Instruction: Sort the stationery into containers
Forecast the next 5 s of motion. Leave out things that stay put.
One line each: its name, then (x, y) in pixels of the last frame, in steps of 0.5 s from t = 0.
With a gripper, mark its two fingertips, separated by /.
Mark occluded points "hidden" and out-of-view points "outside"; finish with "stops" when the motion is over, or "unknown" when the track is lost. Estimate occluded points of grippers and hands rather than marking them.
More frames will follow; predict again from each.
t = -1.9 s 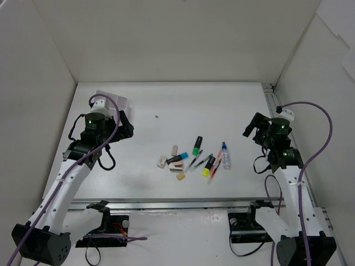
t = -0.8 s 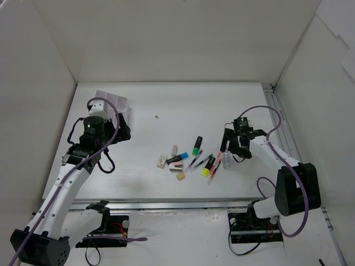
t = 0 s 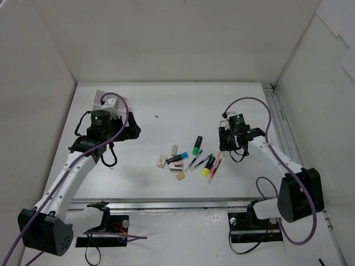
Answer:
clear spray bottle with blue cap: hidden (184, 129) (170, 124) (165, 122) (154, 119) hidden hidden (99, 119) (98, 119) hidden hidden
robot's left gripper: (120, 132)/(140, 130) (150, 121)/(164, 125) (155, 116)/(170, 118) (164, 117)/(168, 117) (154, 113)/(158, 113) (94, 101)/(99, 98) (86, 103)/(91, 101) (82, 106)/(94, 102) (81, 106)/(103, 99) (90, 129)/(110, 120) (93, 131)/(112, 122)
robot's right gripper: (220, 148)/(226, 148) (186, 137)/(190, 133) (169, 129)/(173, 126) (164, 129)/(168, 126) (158, 126)/(169, 117) (177, 124)/(193, 115) (198, 129)/(217, 123) (205, 133)/(225, 128) (208, 141)/(228, 138) (211, 148)/(231, 147) (203, 143)/(222, 144)

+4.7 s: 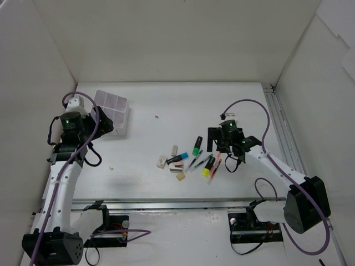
green-capped black highlighter: (197, 145) (197, 145) (197, 145) (197, 146) (187, 147) (172, 149) (169, 146) (165, 140) (158, 124) (135, 106) hidden
robot's left gripper: (91, 130)/(111, 121) (93, 131)/(113, 123) (95, 132)/(115, 124) (99, 133)/(118, 125) (116, 129)/(134, 126) (150, 130)/(161, 136) (169, 138)/(174, 146) (176, 142)/(176, 143) (161, 126)/(162, 126) (117, 103)/(119, 103) (94, 91)/(97, 90)
robot's right gripper: (209, 146)/(229, 146) (198, 145)/(217, 146) (189, 143)/(206, 143) (193, 143)/(199, 143) (181, 139)/(185, 138) (174, 153)/(174, 148) (177, 150)/(176, 144) (177, 144)/(175, 139) (174, 141)/(173, 119) (187, 115)/(203, 98) (195, 111)/(213, 97)

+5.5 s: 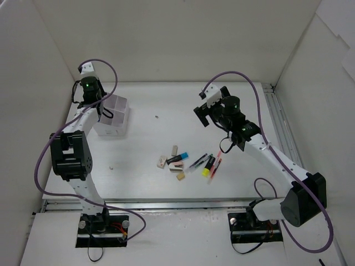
robot's left gripper: (96, 88)/(98, 87) (97, 95)/(99, 94) (97, 95)/(99, 94) (94, 99)/(106, 95) (89, 87)/(109, 81) (136, 111)/(155, 117) (172, 139)/(184, 154) (178, 148)/(186, 159) (181, 153)/(185, 159) (180, 151)/(182, 155) (166, 117)/(170, 120)
robot's right gripper: (201, 112)/(219, 98) (203, 113)/(220, 100) (203, 114)/(220, 100) (203, 115)/(221, 102) (205, 122)/(225, 115) (209, 136)/(229, 139) (231, 147)/(251, 155) (235, 151)/(255, 159) (237, 152)/(257, 160) (238, 152)/(258, 160) (239, 151)/(260, 159)

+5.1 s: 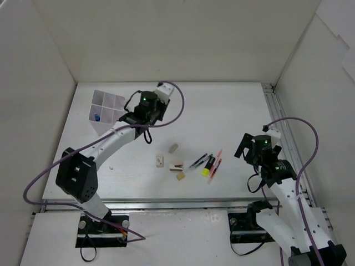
dark green pen with clear cap: (202, 162) (202, 162) (202, 162) (202, 162) (202, 162) (202, 162) (202, 162) (202, 162) (201, 163) (198, 162) (193, 160)
robot's left gripper: (159, 107)/(163, 109) (91, 74)/(96, 72) (97, 78)/(101, 77) (95, 82)/(99, 81) (88, 85)/(107, 84) (118, 83)/(139, 85) (133, 136)/(153, 139) (122, 142)/(143, 141) (120, 144)/(142, 143) stops
robot's right gripper: (240, 150)/(260, 159) (241, 140)/(262, 148) (240, 138)/(261, 144) (240, 137)/(261, 144) (239, 136)/(260, 143) (232, 144)/(253, 151) (204, 152)/(224, 149) (201, 161)/(216, 161) (201, 167)/(212, 168) (202, 166)/(207, 167) (202, 166)/(206, 166)

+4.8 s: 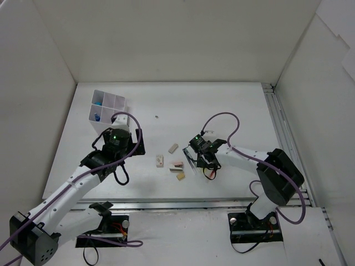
yellow-capped black highlighter: (206, 165) (205, 164) (194, 158) (179, 143) (179, 130) (179, 127) (182, 134) (182, 136) (180, 135) (178, 133) (156, 112)
robot's left gripper: (120, 145)/(142, 143) (122, 143)/(143, 142) (149, 130)/(164, 145) (179, 125)/(181, 143) (180, 126)/(181, 134) (180, 127)/(180, 129) (181, 133)/(182, 136) (181, 137)/(181, 140) (182, 139)/(182, 143) (182, 139)/(183, 142) (162, 115)/(163, 117)
robot's right gripper: (202, 165)/(205, 166) (201, 168)/(204, 168) (191, 164)/(193, 161) (188, 146)/(188, 142) (188, 134)/(189, 130) (189, 130)/(190, 127) (191, 136)/(191, 133) (188, 136)/(188, 132) (179, 136)/(178, 132) (176, 135)/(175, 131) (178, 133)/(183, 113)

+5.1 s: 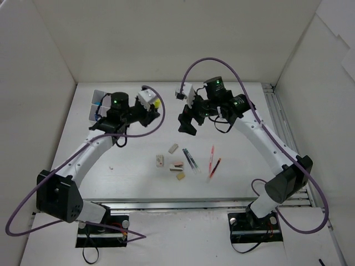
yellow-capped black highlighter: (154, 109) hidden hidden hidden (100, 102) hidden (100, 102) stops
robot's left gripper: (157, 112)/(159, 114) (106, 77)/(109, 77) (96, 91)/(98, 91) (94, 97)/(104, 95) (84, 83)/(103, 81) (102, 111)/(123, 108) (117, 131)/(137, 129) (116, 133)/(137, 131) (119, 133)/(139, 132) (120, 131)/(141, 131) (120, 131)/(141, 130)
robot's right gripper: (179, 130)/(186, 110) (203, 115)/(223, 107) (212, 118)/(234, 113) (217, 118)/(240, 115) (217, 124)/(239, 120) (200, 143)/(218, 136) (190, 160)/(207, 151) (191, 158)/(203, 152) (194, 164)/(202, 160) (194, 163)/(203, 159) (201, 168)/(207, 166)

